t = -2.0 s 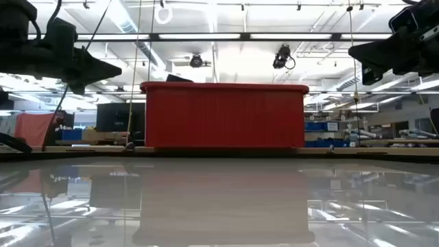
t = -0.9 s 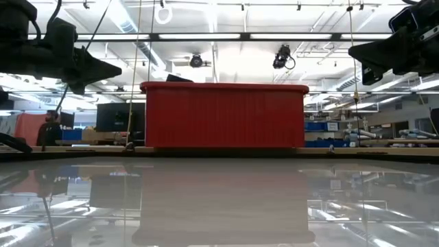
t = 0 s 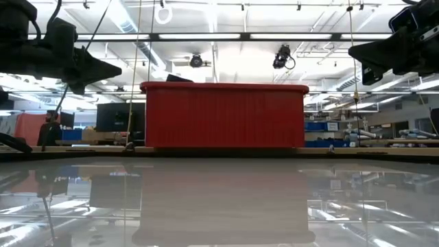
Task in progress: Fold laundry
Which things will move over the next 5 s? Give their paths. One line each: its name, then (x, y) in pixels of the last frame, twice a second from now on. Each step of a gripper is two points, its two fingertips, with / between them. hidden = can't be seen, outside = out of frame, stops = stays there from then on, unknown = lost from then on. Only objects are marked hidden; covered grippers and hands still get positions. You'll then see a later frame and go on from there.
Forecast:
robot's left gripper: (121, 72)/(121, 72) (121, 72)/(121, 72) (121, 72)/(121, 72) (121, 55)/(121, 54) (120, 49)/(120, 49) (126, 48)/(126, 47) (178, 16)/(179, 15) (189, 53)/(197, 48) (179, 86)/(188, 87) (183, 59)/(183, 59) (178, 51)/(180, 50)
robot's right gripper: (349, 53)/(348, 54) (349, 53)/(348, 54) (349, 53)/(348, 54) (341, 37)/(340, 39) (339, 48)/(339, 50) (316, 37)/(316, 39) (284, 29)/(284, 33) (277, 26)/(278, 43) (277, 28)/(278, 45) (277, 35)/(279, 49) (278, 43)/(280, 53)

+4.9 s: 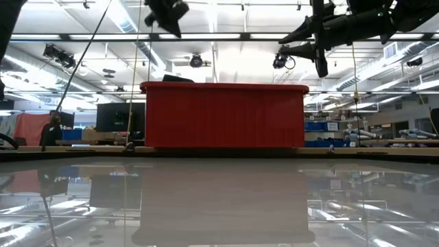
dark gray cargo shorts: (201, 108) (201, 108) (201, 110) (195, 81) (189, 57) (190, 47) (197, 58) (195, 96) (189, 121) stops
robot's left gripper: (180, 40)/(181, 40) (171, 83)/(181, 82) (182, 96)/(183, 96) (197, 5)/(197, 4) outside outside outside (209, 24)/(213, 11) (186, 47)/(191, 42) (157, 87)/(164, 83) (130, 77)/(140, 74)
robot's right gripper: (278, 43)/(280, 53) (277, 37)/(280, 56) (277, 38)/(280, 55) (279, 50)/(280, 51) (280, 50)/(280, 52) (279, 49)/(279, 50) (280, 49)/(281, 52) (285, 64)/(285, 66) (284, 60)/(287, 70) (286, 65)/(294, 83) (286, 66)/(294, 84)

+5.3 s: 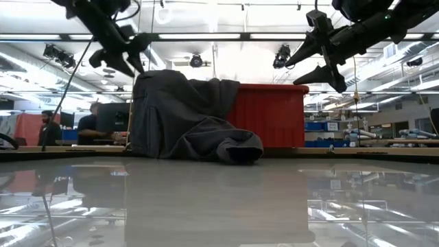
dark gray cargo shorts: (189, 121) (192, 121) (191, 121) (189, 123) (188, 123) (188, 123) (189, 123) (195, 115) (202, 112) (202, 125) (206, 129)
robot's left gripper: (136, 77)/(145, 75) (160, 87)/(162, 86) outside (156, 55)/(158, 52) (133, 94)/(147, 85) (139, 97)/(142, 95) (123, 96)/(135, 90) (163, 86)/(164, 85) outside (128, 89)/(132, 84) (106, 82)/(107, 73)
robot's right gripper: (285, 66)/(293, 84) (285, 66)/(293, 84) (285, 67)/(293, 83) (287, 79)/(297, 94) (272, 82)/(283, 99) (263, 81)/(274, 100) (261, 83)/(271, 102) (261, 84)/(270, 102) (264, 86)/(268, 94) (318, 151)/(320, 152) (304, 91)/(305, 93)

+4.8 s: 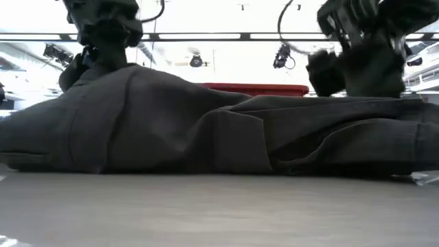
dark gray cargo shorts: (206, 128) (206, 129) (206, 129) (220, 126) (238, 124) (252, 125) (268, 124) (271, 123) (286, 122) (312, 120) (312, 120)
robot's left gripper: (121, 85)/(126, 76) (109, 94)/(113, 89) (110, 95)/(114, 90) (127, 87)/(130, 81) (170, 103)/(172, 95) (150, 110)/(154, 98) (136, 77)/(140, 63) (120, 90)/(126, 78) (87, 95)/(94, 85) (100, 100)/(108, 92) (85, 141)/(94, 124)
robot's right gripper: (347, 100)/(348, 102) (269, 120)/(270, 120) (243, 152)/(244, 152) (388, 126)/(388, 127) (272, 100)/(274, 102) (311, 169)/(311, 169) (331, 94)/(333, 97) (226, 121)/(236, 131) (224, 160)/(230, 163) (298, 120)/(301, 121) (299, 112)/(309, 120)

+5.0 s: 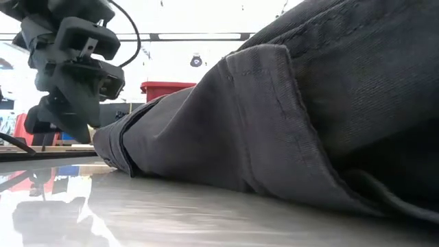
dark gray cargo shorts: (312, 120) (316, 120) (295, 113) (275, 105) (266, 98) (302, 93) (312, 91) (324, 89) (325, 88) (321, 87) (302, 82)
robot's left gripper: (85, 141)/(94, 124) (105, 139)/(112, 123) (110, 137)/(116, 121) (159, 107)/(159, 107) outside (158, 40)/(159, 35) (167, 104)/(160, 96) (185, 116)/(184, 123) (198, 129)/(193, 138) (215, 131)/(212, 141) (198, 90)/(198, 90)
robot's right gripper: (299, 112)/(309, 120) (268, 147)/(279, 154) (264, 162)/(270, 165) (261, 101)/(261, 101) outside outside outside outside outside outside outside

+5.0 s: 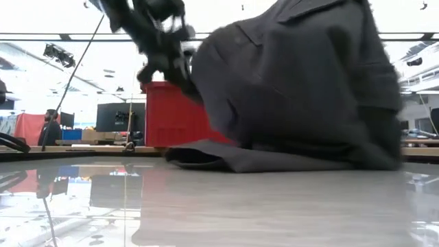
dark gray cargo shorts: (302, 82) (253, 74) (221, 85) (195, 112) (213, 166) (222, 175) (233, 161) (237, 157) (254, 139) (265, 124) (252, 129)
robot's left gripper: (198, 90)/(198, 90) outside (115, 3)/(114, 2) (57, 17)/outside (130, 81)/(133, 66) (112, 104)/(118, 97) (97, 100)/(99, 92) (124, 114)/(110, 113) (97, 163)/(81, 165) outside (89, 65)/(81, 58)
robot's right gripper: outside outside (395, 36)/(395, 37) outside (330, 102)/(337, 113) (314, 171)/(319, 172) (292, 117)/(296, 120) (266, 81)/(269, 89) (215, 73)/(223, 85) (376, 141)/(377, 142) (419, 166)/(419, 165)

